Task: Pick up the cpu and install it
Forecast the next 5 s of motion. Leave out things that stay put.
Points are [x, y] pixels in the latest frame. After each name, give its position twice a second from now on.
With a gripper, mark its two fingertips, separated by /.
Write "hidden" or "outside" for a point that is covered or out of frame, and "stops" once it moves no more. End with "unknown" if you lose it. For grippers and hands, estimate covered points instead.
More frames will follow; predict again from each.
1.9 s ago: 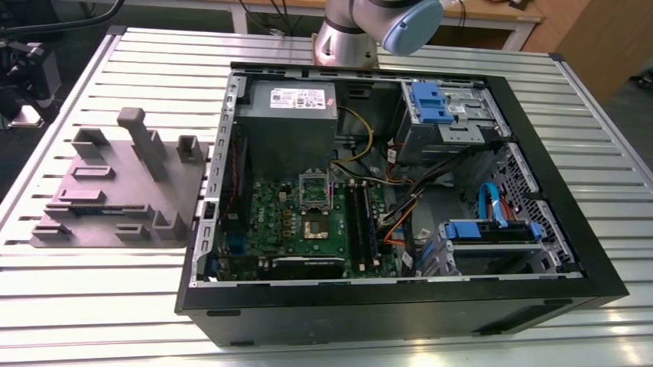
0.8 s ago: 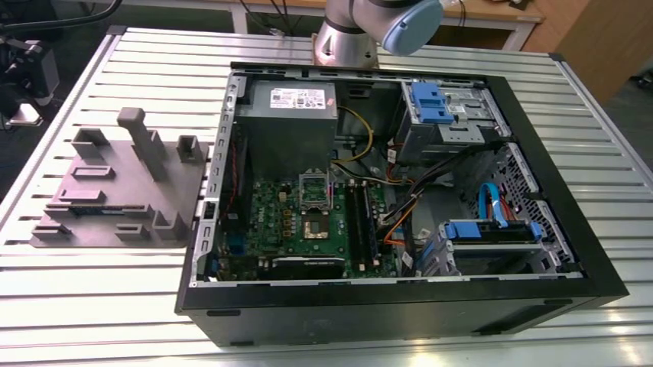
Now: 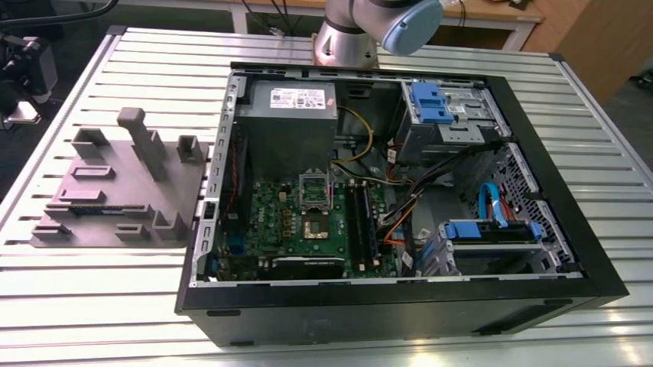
silver square CPU: [22, 113] [22, 112] [20, 111] [19, 109] [18, 107] [17, 106] [16, 104] [14, 102] [11, 99] stops
gripper: [54, 125]/[24, 124] [54, 124]/[23, 124] [53, 124]/[23, 123] [52, 121]/[21, 121] [51, 121]/[20, 120] [50, 119]/[19, 118] [49, 118]/[18, 117] [47, 115]/[15, 114] [45, 112]/[13, 111] stops

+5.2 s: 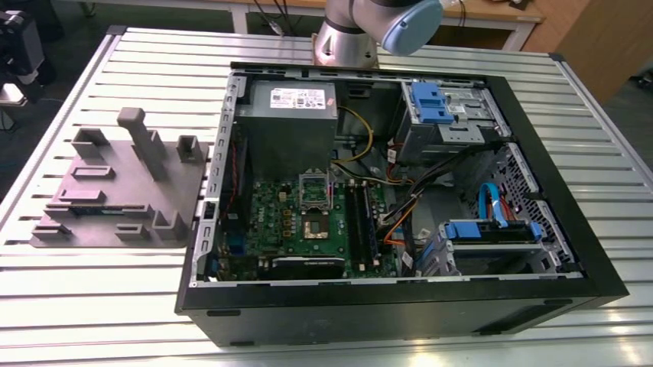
gripper: [42, 109]/[10, 108] [41, 108]/[9, 107] [41, 107]/[8, 107] [38, 104]/[5, 103] [37, 103]/[4, 102] [36, 101]/[3, 101] [36, 101]/[3, 100] [35, 100]/[2, 99] [33, 98]/outside [29, 93]/outside [26, 90]/outside

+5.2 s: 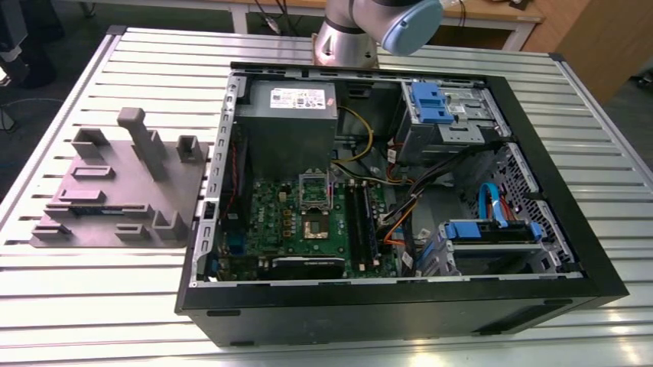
gripper: [26, 90]/outside [26, 90]/outside [26, 89]/outside [29, 90]/outside [31, 90]/outside [34, 90]/outside [35, 90]/[1, 89] stops

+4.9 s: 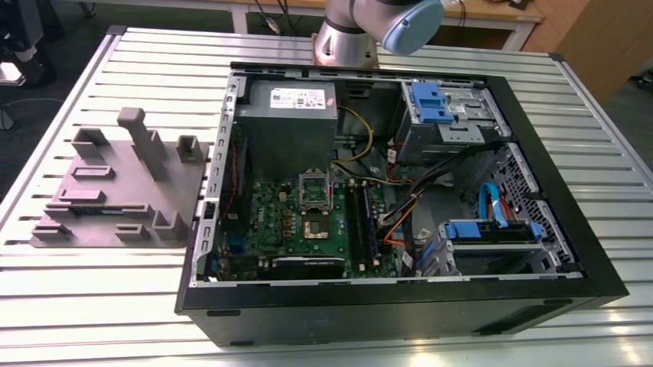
silver square CPU: [7, 73] [6, 72] [6, 72] [8, 72] [10, 72] [15, 72] [19, 72] stops
gripper: [40, 89]/[6, 88] [39, 87]/[5, 86] [39, 87]/[4, 86] [40, 87]/[6, 86] [43, 87]/[9, 86] [45, 87]/[11, 86] [52, 87]/[18, 86] stops

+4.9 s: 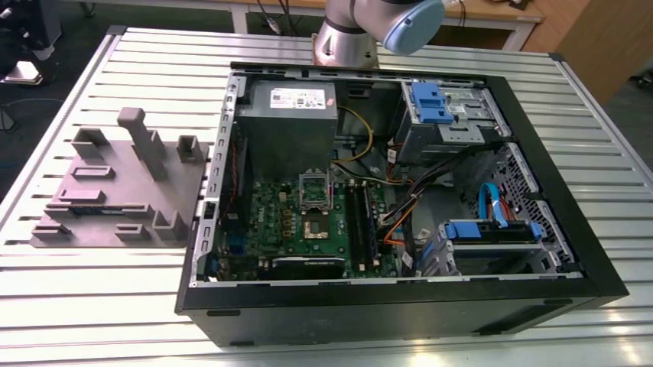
silver square CPU: [23, 72] [25, 72] [28, 73] [31, 73] [36, 73] [39, 73] [42, 73] [45, 73] [47, 73] stops
gripper: [56, 87]/[22, 86] [57, 87]/[23, 86] [59, 87]/[25, 86] [63, 87]/[29, 86] [68, 87]/[34, 86] [72, 87]/[39, 86] [74, 87]/[41, 86] [76, 87]/[43, 86] [78, 87]/[45, 87] stops

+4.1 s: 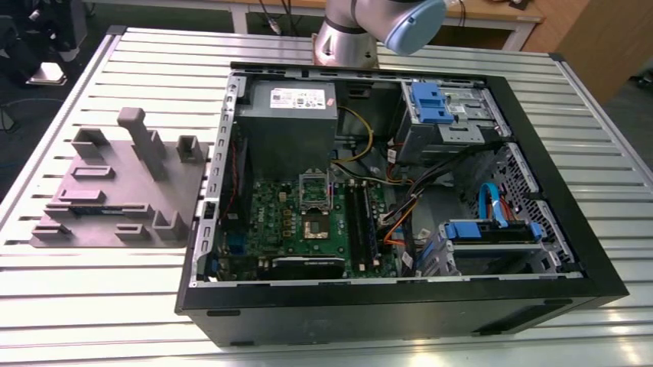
silver square CPU: [48, 73] [50, 74] [52, 74] [54, 74] [56, 74] [58, 74] [59, 74] [60, 74] stops
gripper: [79, 87]/[45, 87] [80, 88]/[47, 87] [82, 88]/[48, 87] [83, 88]/[50, 87] [86, 88]/[52, 87] [87, 88]/[54, 87] [88, 88]/[55, 87] [90, 88]/[56, 87] stops

